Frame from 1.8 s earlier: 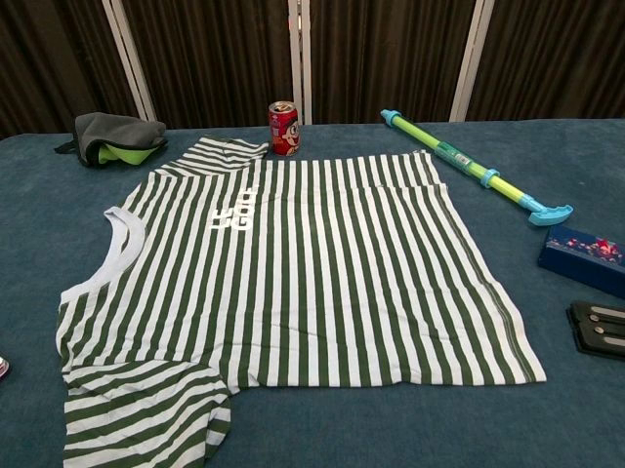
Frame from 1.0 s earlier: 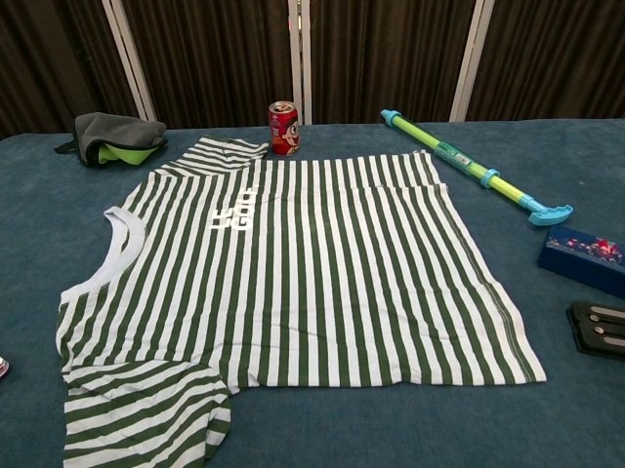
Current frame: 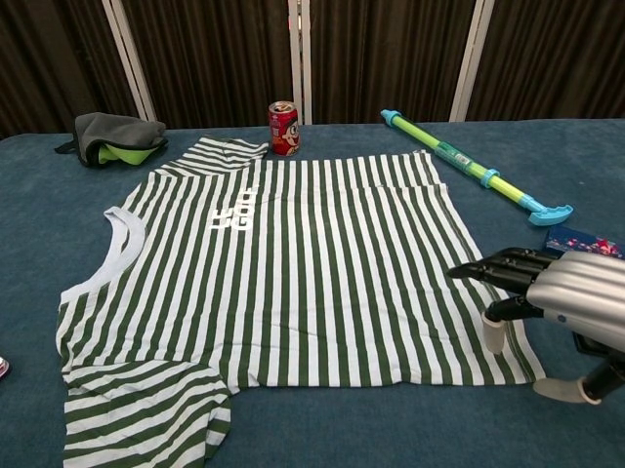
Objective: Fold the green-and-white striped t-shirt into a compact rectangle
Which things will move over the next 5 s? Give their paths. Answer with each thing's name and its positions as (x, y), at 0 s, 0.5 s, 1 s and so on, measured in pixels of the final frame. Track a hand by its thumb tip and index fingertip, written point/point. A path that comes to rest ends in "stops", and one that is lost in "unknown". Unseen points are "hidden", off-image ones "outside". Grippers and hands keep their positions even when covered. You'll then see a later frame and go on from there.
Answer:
left robot hand: outside outside outside outside outside outside (20, 447)/(58, 409) (42, 465)/(81, 434) (66, 466)/(103, 440) (84, 453)/(114, 436) (89, 439)/(110, 432)
right robot hand: (535, 387)/(495, 351) (540, 392)/(503, 359) (525, 374)/(496, 352) (517, 352)/(504, 346) (511, 343)/(501, 341) (506, 340)/(497, 339) (504, 337)/(495, 336) (507, 334)/(497, 332) (503, 333)/(494, 332) stops

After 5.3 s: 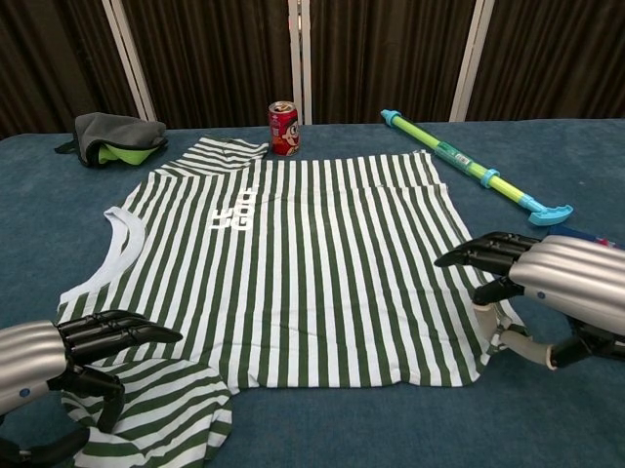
green-and-white striped t-shirt: (282, 291) (271, 306) (266, 331) (269, 348) (265, 355) (261, 360) (258, 364) (255, 367) stops
left robot hand: (87, 433)/(103, 431) (33, 458)/(47, 456) (0, 466)/(4, 466) (0, 466)/(0, 466) (0, 466)/(0, 466) (0, 466)/(0, 466) outside outside outside outside outside
right robot hand: (501, 336)/(490, 336) (507, 363)/(493, 364) (538, 402)/(519, 404) (575, 443)/(555, 445) (595, 466)/(575, 466) (608, 466)/(588, 466) (623, 466)/(605, 466) (623, 466)/(613, 466) stops

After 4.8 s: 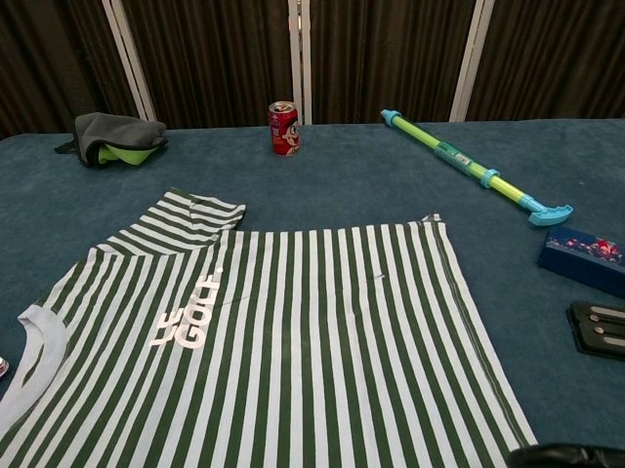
green-and-white striped t-shirt: (254, 371) (254, 370) (256, 359) (278, 330) (275, 315) (273, 306) (269, 299) (266, 292) stops
left robot hand: outside outside (0, 390)/(0, 380) (45, 272)/(60, 266) (94, 221)/(110, 216) (112, 209)/(131, 201) (115, 199)/(134, 189) (116, 188)/(133, 180) (122, 187)/(138, 178) (125, 186)/(141, 177) (128, 192)/(143, 184)
right robot hand: (623, 466)/(620, 466) (623, 466)/(610, 466) (605, 445)/(587, 448) (555, 315)/(538, 312) (499, 256)/(486, 254) (466, 238)/(457, 233) (447, 221)/(439, 217) (441, 214)/(434, 211) (437, 211)/(431, 207) (442, 225)/(398, 146) (558, 192)/(500, 81)

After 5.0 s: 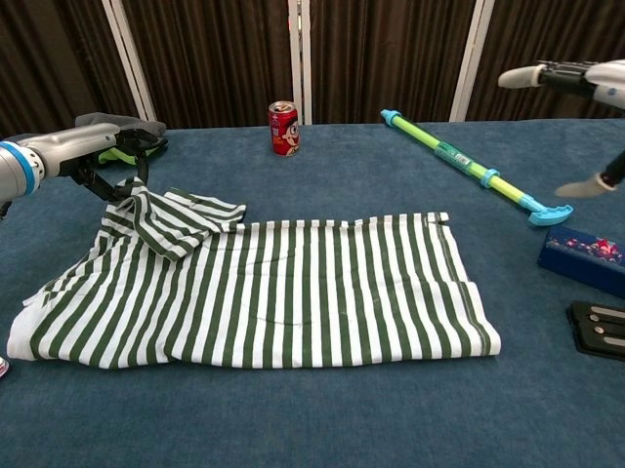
left robot hand: (128, 192)/(143, 184) (126, 212)/(152, 145) (116, 209)/(151, 140) (128, 224)/(159, 179) (150, 255)/(168, 227) (169, 269)/(182, 246) (181, 256)/(188, 245) (183, 234)/(190, 226) (198, 191)/(205, 186) (190, 186)/(206, 164) (181, 189)/(198, 165)
right robot hand: (558, 192)/(500, 81) (614, 199)/(597, 87) outside outside outside outside outside outside outside outside outside

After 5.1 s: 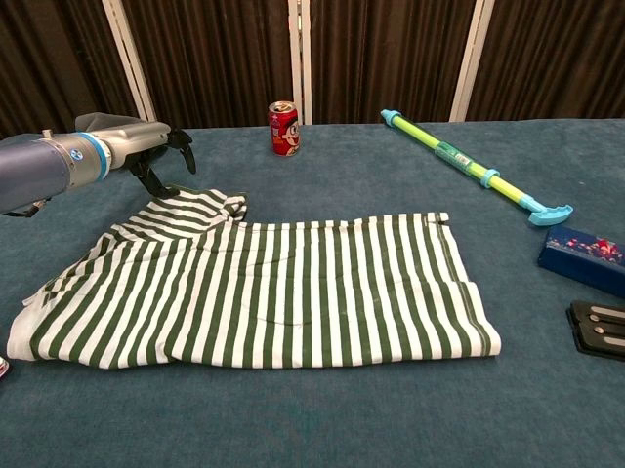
left robot hand: (179, 192)/(193, 173) (192, 206)/(208, 187) (192, 210)/(204, 191) (192, 210)/(202, 191) (188, 213)/(197, 193) (186, 215)/(188, 202) (188, 215)/(192, 201) (185, 212)/(190, 198) (165, 213)/(170, 199) (146, 234)/(157, 217) (137, 246)/(153, 220)

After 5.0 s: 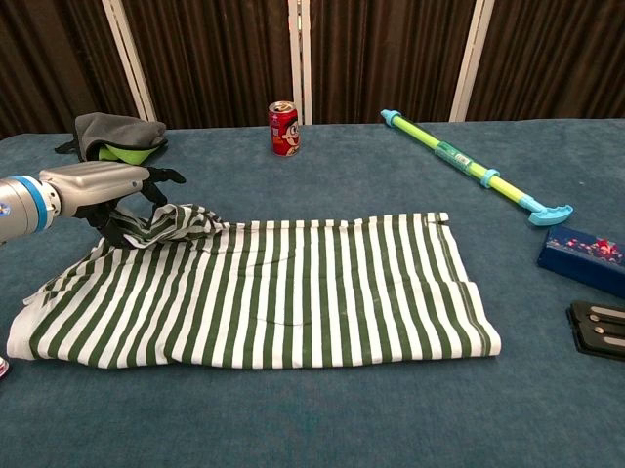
left robot hand: (137, 246)/(153, 220) (127, 250)/(175, 192) (86, 235)/(140, 176) (58, 251)/(123, 197) (64, 274)/(137, 218) (69, 279)/(138, 232) (63, 278)/(134, 234) (70, 275)/(129, 243) (80, 268)/(118, 251) (89, 259)/(120, 247) (76, 252)/(104, 242)

